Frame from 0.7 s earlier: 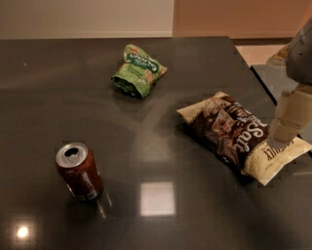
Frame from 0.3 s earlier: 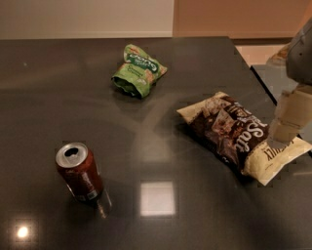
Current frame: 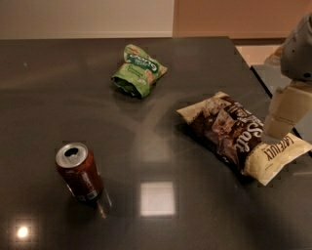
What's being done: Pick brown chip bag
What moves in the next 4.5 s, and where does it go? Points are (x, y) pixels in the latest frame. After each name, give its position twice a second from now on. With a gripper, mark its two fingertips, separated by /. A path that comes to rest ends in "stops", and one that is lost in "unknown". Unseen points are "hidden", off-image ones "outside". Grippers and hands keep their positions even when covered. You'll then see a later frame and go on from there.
brown chip bag: (242, 137) (242, 137) (242, 137) (242, 137) (242, 137) (242, 138) (243, 137) (242, 130) (244, 105) (247, 84)
robot gripper: (268, 141)/(266, 63) (252, 139)/(261, 71) (239, 139)/(253, 80) (229, 140)/(245, 88) (219, 145)/(236, 93) (213, 142)/(228, 100) (214, 133)/(224, 111) (216, 121)/(222, 111) (220, 93)/(225, 85) (223, 72)/(228, 64)

